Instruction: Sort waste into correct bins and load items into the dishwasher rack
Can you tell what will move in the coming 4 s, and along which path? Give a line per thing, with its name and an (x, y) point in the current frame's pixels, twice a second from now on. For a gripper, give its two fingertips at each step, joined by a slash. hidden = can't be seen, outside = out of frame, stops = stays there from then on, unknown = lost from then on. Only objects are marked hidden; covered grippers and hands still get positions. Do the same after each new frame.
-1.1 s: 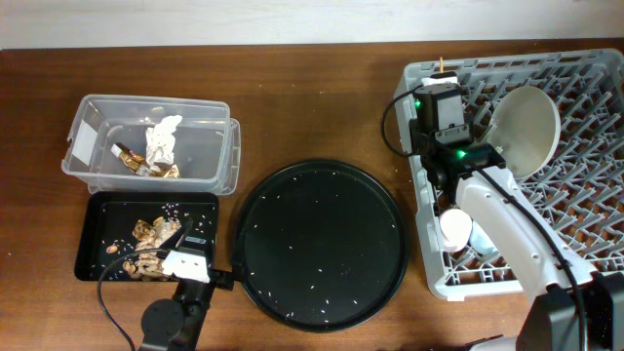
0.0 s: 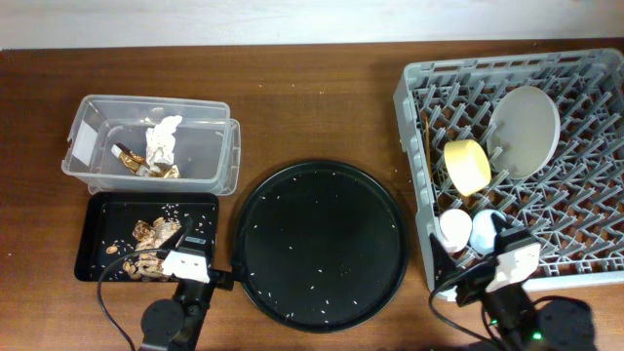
robot's right gripper: (429, 231)/(485, 211) (404, 226)/(451, 207) stops

